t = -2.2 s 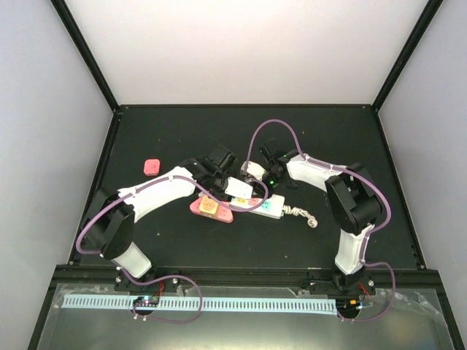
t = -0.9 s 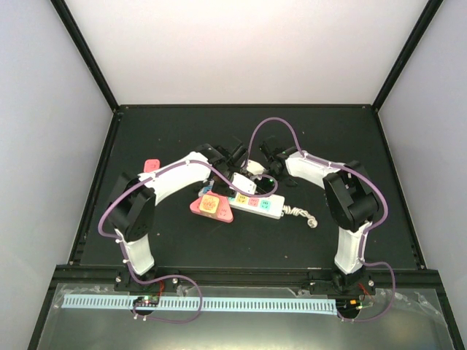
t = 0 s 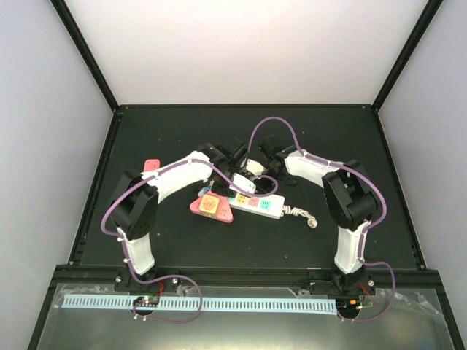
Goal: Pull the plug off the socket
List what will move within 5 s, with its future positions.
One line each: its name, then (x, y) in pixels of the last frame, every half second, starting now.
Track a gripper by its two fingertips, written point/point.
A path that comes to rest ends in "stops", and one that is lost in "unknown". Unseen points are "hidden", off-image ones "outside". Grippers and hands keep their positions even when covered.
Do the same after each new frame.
black corded plug: (221, 191) (221, 189) (222, 184) hidden hidden hidden hidden (169, 177) (172, 167) stops
robot's left gripper: (233, 187)/(231, 193) (233, 187)/(230, 193) (235, 181)/(232, 188) (226, 167)/(224, 175) (195, 145)/(196, 153) (160, 155)/(163, 162) (157, 183)/(159, 190) (168, 169)/(170, 174) (174, 162)/(176, 166) (170, 158)/(174, 166) (163, 141)/(174, 158)

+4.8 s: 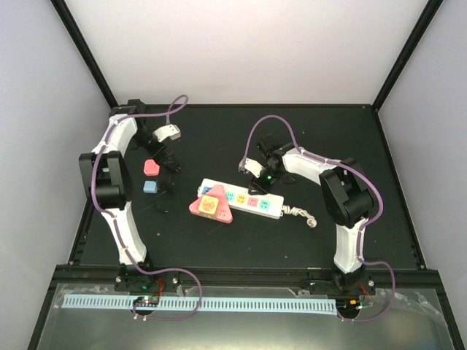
yellow cube plug: (209, 206) (209, 206) (207, 215) (207, 217) (207, 217) (207, 217) (207, 217) (207, 212) (208, 206) stops
robot's left gripper: (165, 148)/(175, 164) (161, 140)/(175, 161) (172, 161)/(184, 185) (189, 193)/(193, 222) (201, 205)/(199, 234) (206, 207)/(202, 233) (209, 207)/(203, 234) (213, 193)/(208, 219) (213, 193)/(206, 219) (212, 193)/(206, 218) (215, 195)/(209, 214)
robot's right gripper: (250, 194)/(253, 189) (250, 194)/(254, 187) (250, 195)/(256, 185) (236, 198)/(245, 180) (222, 197)/(225, 189) (213, 200)/(214, 197) (216, 202)/(217, 200) (218, 197)/(219, 196) (219, 195)/(220, 194) stops

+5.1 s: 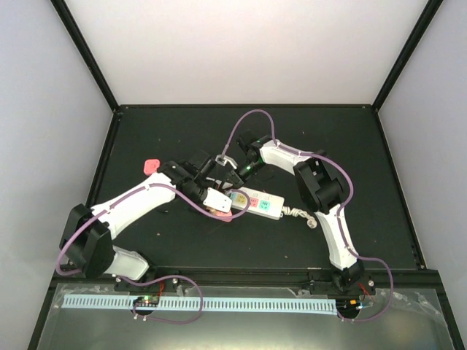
white power strip: (242, 198) (242, 198) (242, 198) (242, 198) (242, 198) (242, 197) (242, 194) (243, 192) (243, 192) (242, 190) (242, 188)
pink triangular adapter: (214, 204) (214, 204) (214, 204) (214, 204) (214, 204) (215, 203) (216, 200) (217, 198) stops
robot's right gripper: (220, 192)/(221, 192) (219, 191)/(220, 190) (219, 191)/(220, 189) (233, 192)/(238, 189) (238, 211)/(245, 211) (241, 221)/(249, 219) (243, 212)/(254, 209) (238, 203)/(247, 201) (230, 208)/(238, 210) (228, 210)/(233, 213) (228, 209)/(233, 213)

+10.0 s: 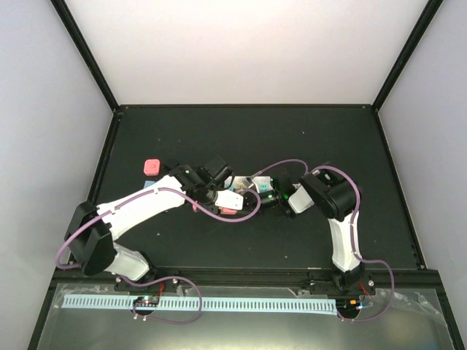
yellow cube plug: hidden hidden hidden hidden (216, 193) (178, 197) (152, 206) (147, 209) (151, 205) (150, 203) (143, 202)
robot's left gripper: (220, 194)/(217, 211) (220, 193)/(217, 211) (221, 193)/(218, 210) (231, 181)/(229, 201) (215, 172)/(217, 191) (169, 186)/(177, 200) (140, 199)/(150, 206) (140, 203)/(148, 207) (145, 200)/(153, 201) (142, 199)/(155, 201) (128, 183)/(146, 190)
robot's right gripper: (232, 207)/(234, 210) (232, 207)/(233, 210) (233, 206)/(235, 209) (233, 204)/(235, 206) (233, 203)/(235, 205) (232, 199)/(236, 203) stops

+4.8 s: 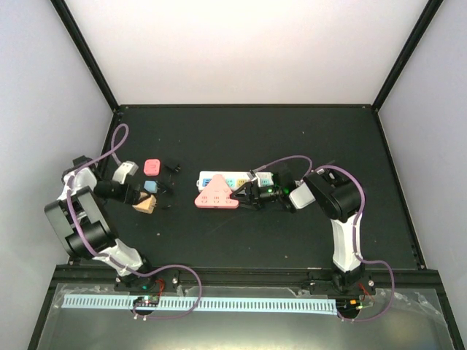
pink triangular adapter: (217, 193) (217, 193) (217, 192) (218, 191) (218, 191) (218, 191) (218, 191) (218, 191) (218, 188) (218, 186) (217, 183)
robot's left gripper: (134, 190)/(150, 195) (140, 170)/(158, 186) (186, 183)/(195, 206) (188, 180)/(197, 204) (195, 182)/(203, 207) (204, 182)/(207, 210) (223, 195)/(219, 219) (222, 191)/(220, 209) (220, 192)/(220, 200) (221, 191)/(220, 195) (219, 187)/(217, 191)
robot's right gripper: (231, 196)/(237, 203) (231, 196)/(237, 203) (235, 194)/(243, 200) (243, 200)/(251, 203) (242, 178)/(248, 176) (239, 172)/(245, 172) (238, 176)/(245, 175) (238, 175)/(244, 174) (238, 175)/(244, 174) (237, 174)/(243, 174) (236, 172)/(241, 171)

